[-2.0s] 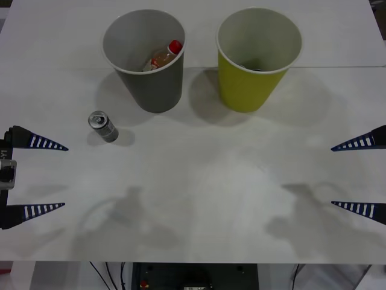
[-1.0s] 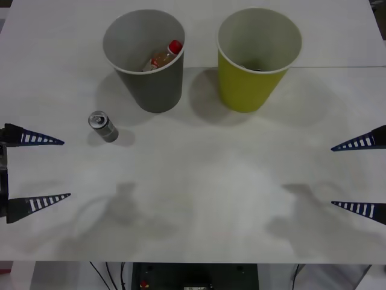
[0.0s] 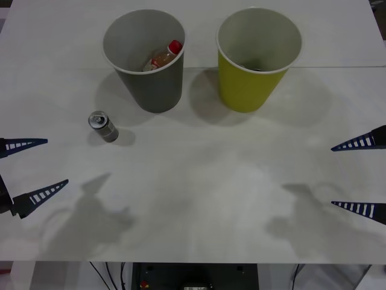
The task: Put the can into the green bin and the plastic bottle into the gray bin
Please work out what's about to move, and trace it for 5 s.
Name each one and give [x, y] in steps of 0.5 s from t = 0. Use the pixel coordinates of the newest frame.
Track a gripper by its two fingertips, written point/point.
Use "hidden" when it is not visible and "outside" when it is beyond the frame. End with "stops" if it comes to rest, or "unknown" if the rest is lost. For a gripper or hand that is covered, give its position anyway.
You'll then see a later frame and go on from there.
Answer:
silver and black can: [103, 126] [103, 126] [103, 126] [103, 126] [103, 126] [103, 126] [103, 126] [103, 126] [103, 126] [97, 131] [90, 136]
robot's left gripper: [65, 182]/[45, 145] [81, 176]/[58, 144] [83, 165]/[61, 138] [88, 156]/[65, 134] [98, 148]/[74, 130] [109, 140]/[84, 123] [119, 134]/[94, 118] [123, 129]/[99, 115] [115, 124]/[110, 121] [110, 126]/[108, 124] [103, 134]/[102, 133]

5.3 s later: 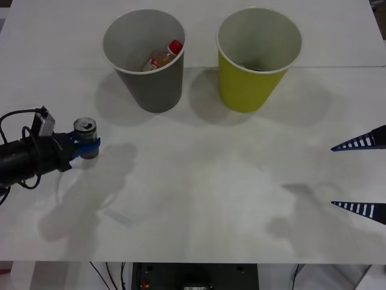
silver and black can: [86, 138] [73, 133] [66, 127] [104, 107] [159, 58] [193, 22] [218, 12] [243, 17] [259, 19] [268, 24] [258, 52]
robot's left gripper: [98, 137]/[96, 136] [80, 138]/[79, 136] [74, 131]/[73, 129] [111, 117]/[109, 115] [166, 62]/[164, 59] [198, 22]/[196, 19] [225, 14]/[223, 11] [247, 18]/[245, 15] [264, 11]/[262, 9] [271, 25]/[269, 22] [282, 32]/[262, 6]

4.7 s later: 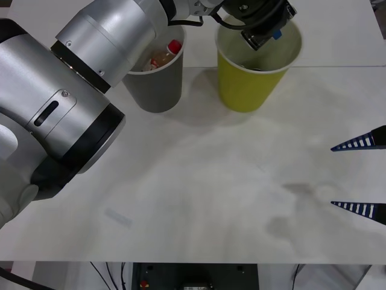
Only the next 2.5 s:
silver and black can: [269, 26] [253, 64] [248, 67] stops
robot's left gripper: [274, 26]/[268, 19] [281, 32]/outside [233, 14]/outside [153, 49]/[141, 10] [89, 101]/[85, 57] [57, 148]/[56, 103]

